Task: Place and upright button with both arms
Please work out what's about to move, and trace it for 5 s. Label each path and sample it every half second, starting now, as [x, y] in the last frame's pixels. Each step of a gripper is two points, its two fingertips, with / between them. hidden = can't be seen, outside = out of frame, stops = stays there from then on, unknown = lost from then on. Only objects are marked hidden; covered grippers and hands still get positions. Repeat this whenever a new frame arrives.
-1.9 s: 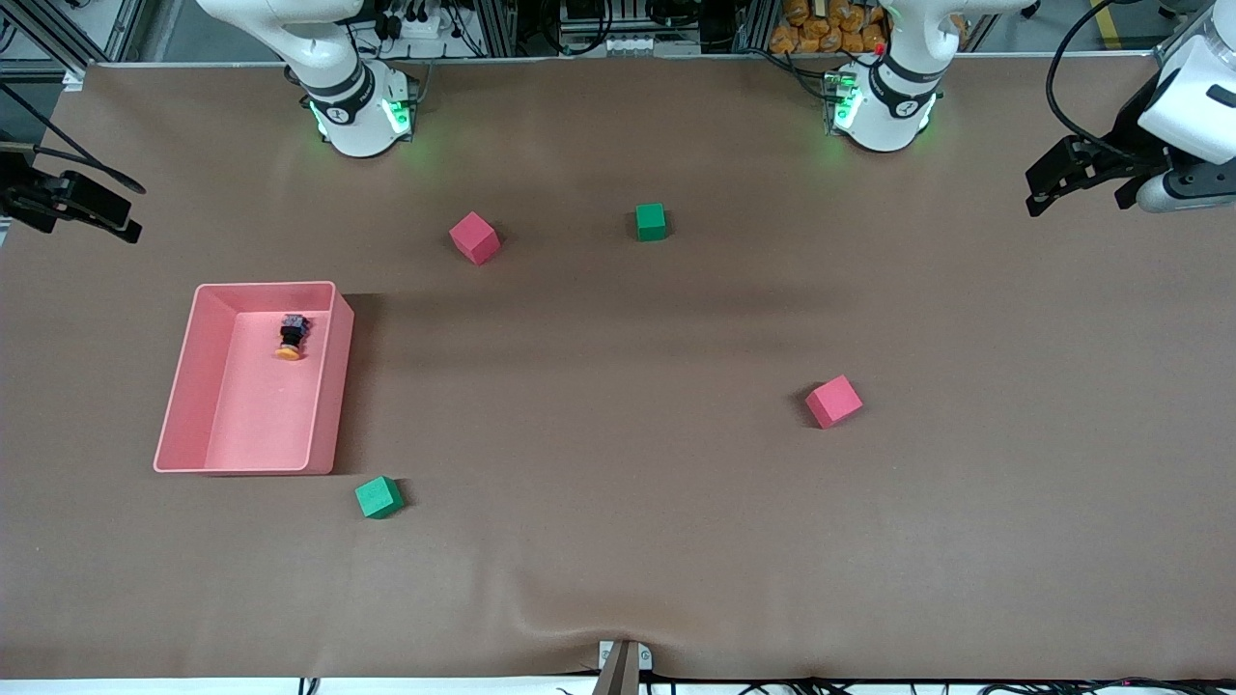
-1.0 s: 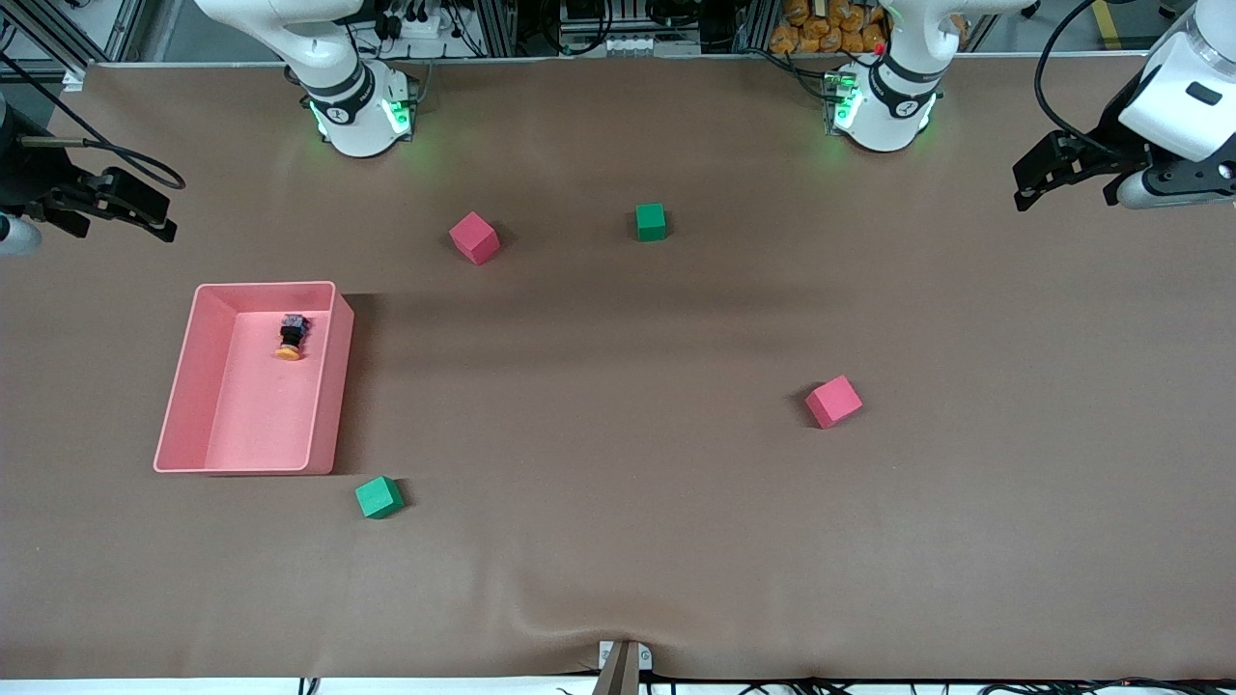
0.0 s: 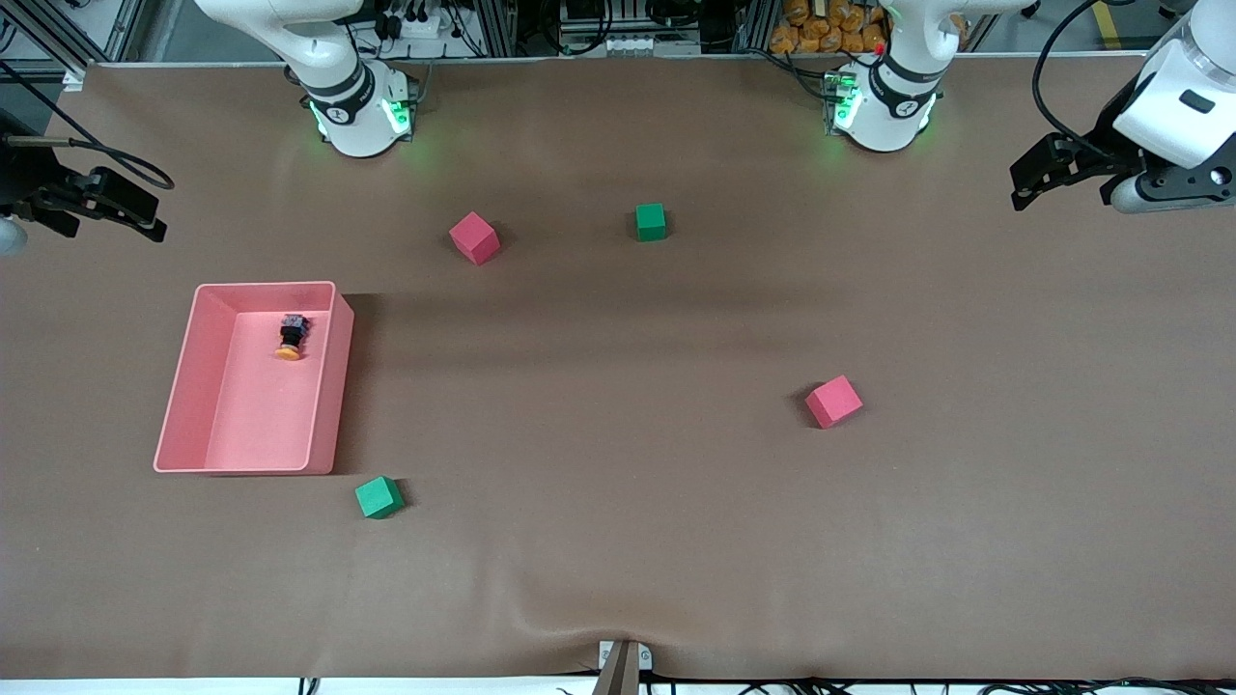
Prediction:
robot's right gripper: [84, 232]/[164, 235] [90, 238]/[170, 240] [106, 246]/[186, 246] [110, 256]/[189, 257] [120, 256]/[199, 255] [114, 254]/[193, 253] [114, 251]/[193, 251] [110, 251]/[188, 252] [106, 251]/[184, 252] [113, 239]/[190, 240] [118, 247]/[193, 250]

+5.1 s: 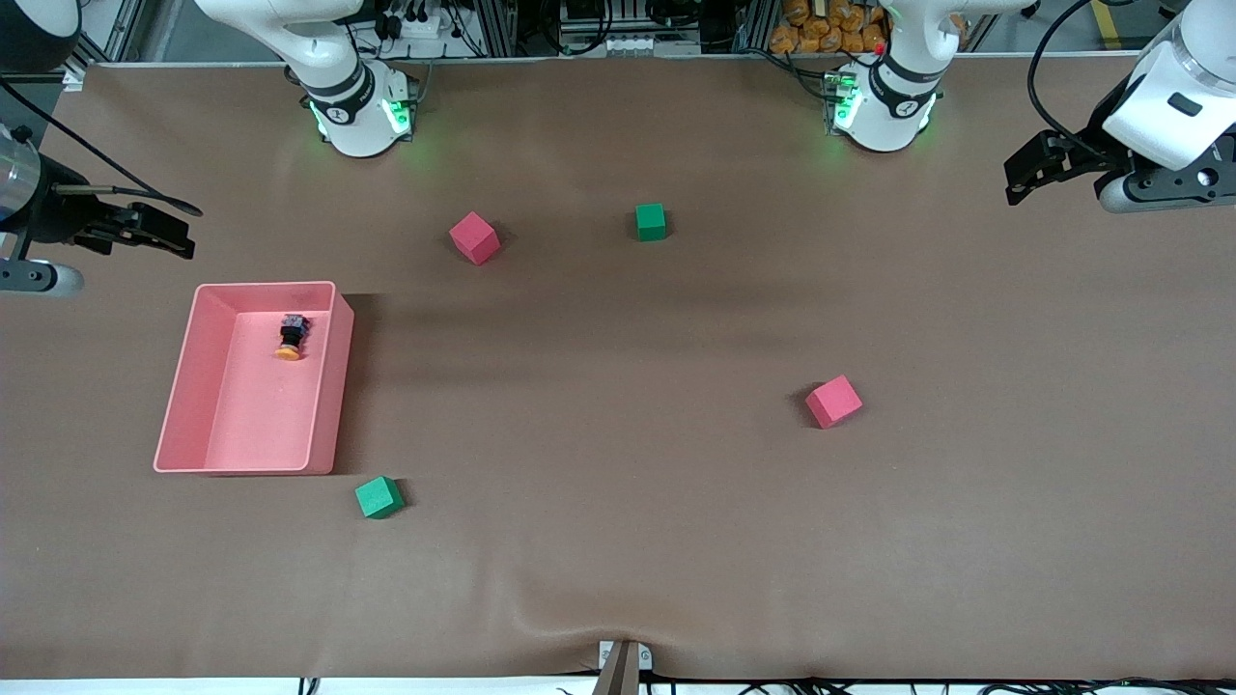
robot's right gripper: [117, 249]/[192, 252] [131, 268]/[199, 275] [157, 281]/[221, 287] [196, 319]/[252, 323] [218, 344]/[270, 349] [234, 349]/[284, 353] [248, 341]/[297, 344] [246, 338]/[295, 334] [262, 340]/[309, 335] [265, 347]/[314, 344] [250, 353]/[299, 354]

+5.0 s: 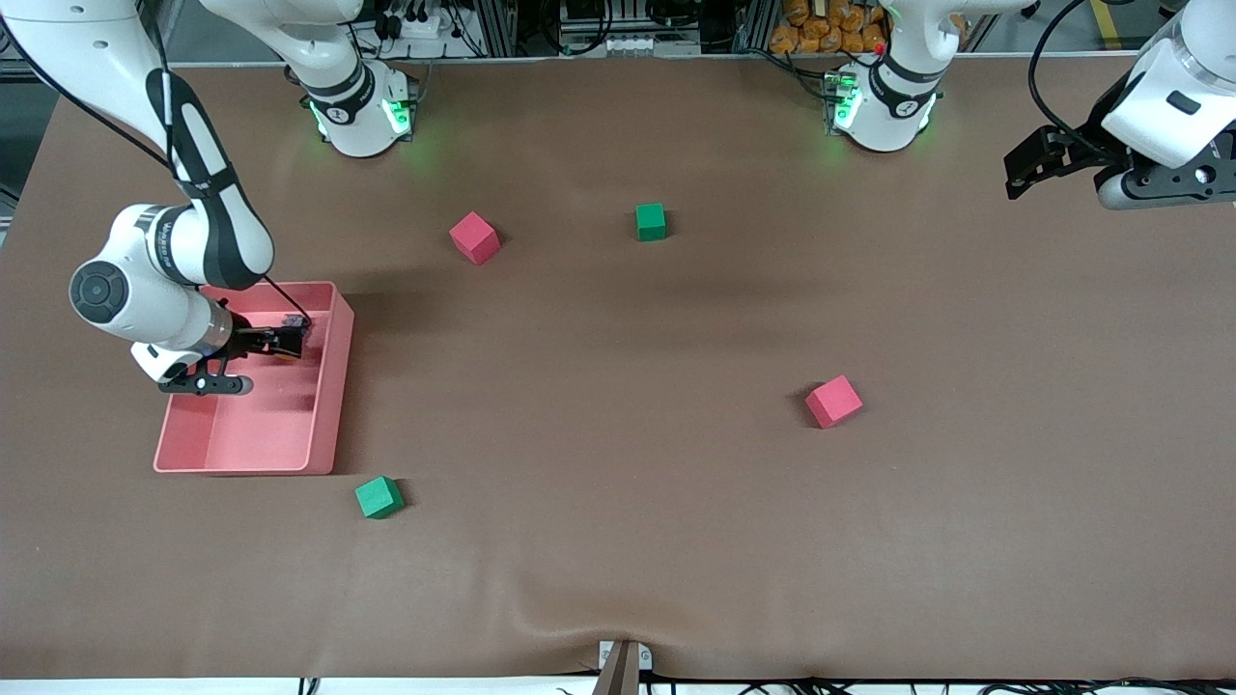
black push button with orange cap: [292, 336] [292, 336] [292, 336] [307, 341] [323, 347] [393, 350] [589, 357] [664, 342] stops
robot's left gripper: [1013, 193]/[1094, 186] [1015, 193]/[1096, 186] [1020, 194]/[1101, 186] [1018, 193]/[1099, 185] [1015, 192]/[1096, 184] [1005, 194]/[1085, 187] [961, 217]/[1037, 214] [904, 246]/[972, 248] [827, 271]/[891, 272] [774, 281]/[836, 278] [732, 296]/[791, 287]
robot's right gripper: [249, 353]/[298, 353] [266, 342]/[313, 346] [282, 338]/[302, 339] [269, 348]/[289, 348] [198, 345]/[223, 340] [387, 357]/[413, 343] [570, 354]/[594, 347] [654, 337]/[676, 335] [651, 341]/[687, 338] [638, 338]/[693, 333] [501, 390]/[561, 377]

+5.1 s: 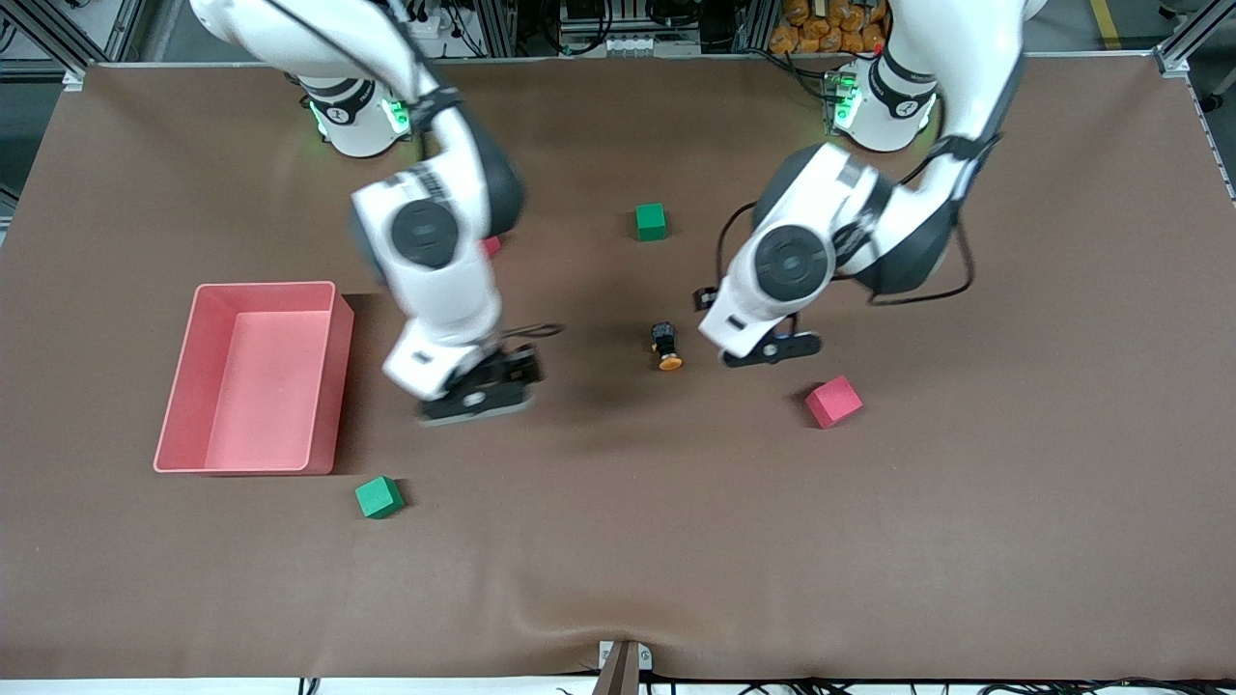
black push button with orange cap: [666, 347] hidden hidden hidden hidden hidden [612, 351] [596, 342] [580, 332] stops
robot's left gripper: [712, 304]/[770, 293] [649, 341]/[701, 328] [641, 335]/[687, 322] [640, 338]/[680, 326] [648, 335]/[673, 327] [640, 333]/[660, 327] [594, 339]/[615, 332] [566, 323]/[586, 315] [573, 345]/[594, 338] [582, 354]/[603, 349] [573, 343]/[613, 330]
robot's right gripper: [459, 403]/[521, 391] [278, 399]/[351, 395] [125, 289]/[210, 288] [69, 214]/[160, 215] [90, 206]/[180, 201] [95, 245]/[179, 240] [111, 255]/[188, 257] [112, 256]/[189, 258] [111, 258]/[189, 260] [120, 286]/[195, 289] [122, 284]/[199, 287]

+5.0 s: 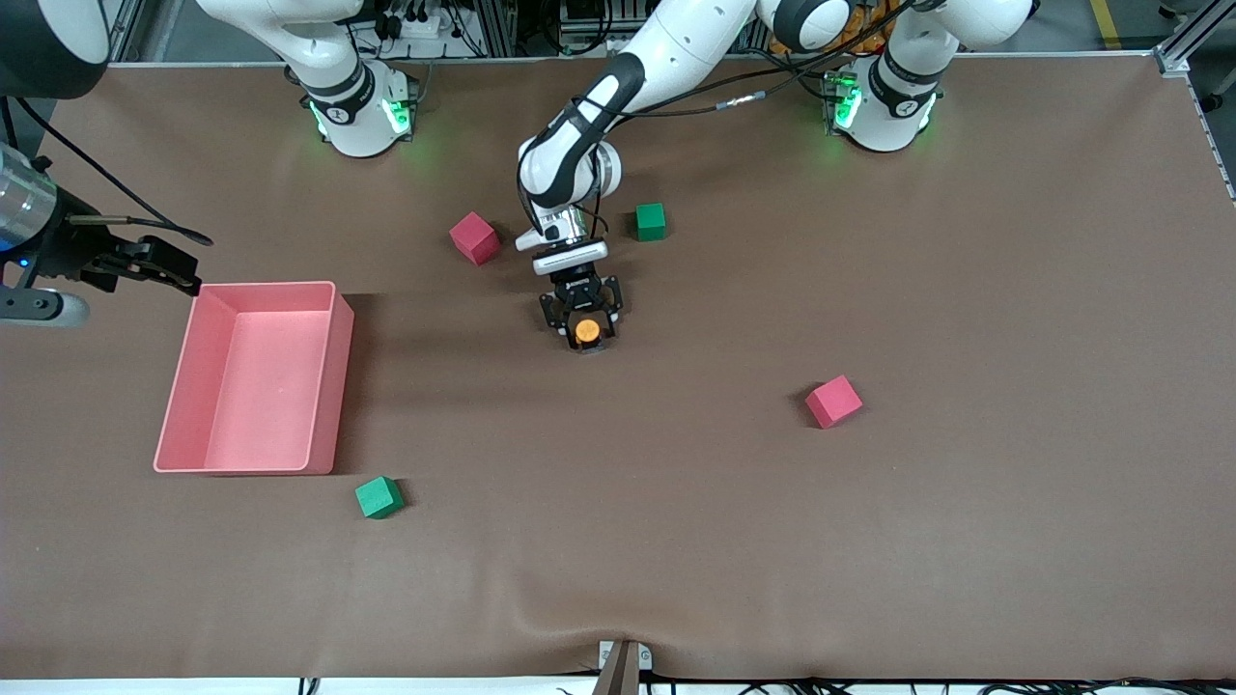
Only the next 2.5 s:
robot's left gripper: [575, 345]/[613, 335] [567, 281]/[609, 259] [535, 225]/[585, 202] [616, 233]/[675, 201] [821, 305]/[896, 277] [971, 304]/[1055, 289]
robot's right gripper: [122, 286]/[198, 288] [121, 277]/[200, 279] [120, 277]/[199, 279] [108, 273]/[188, 277] [97, 255]/[179, 259] [98, 255]/[180, 259]

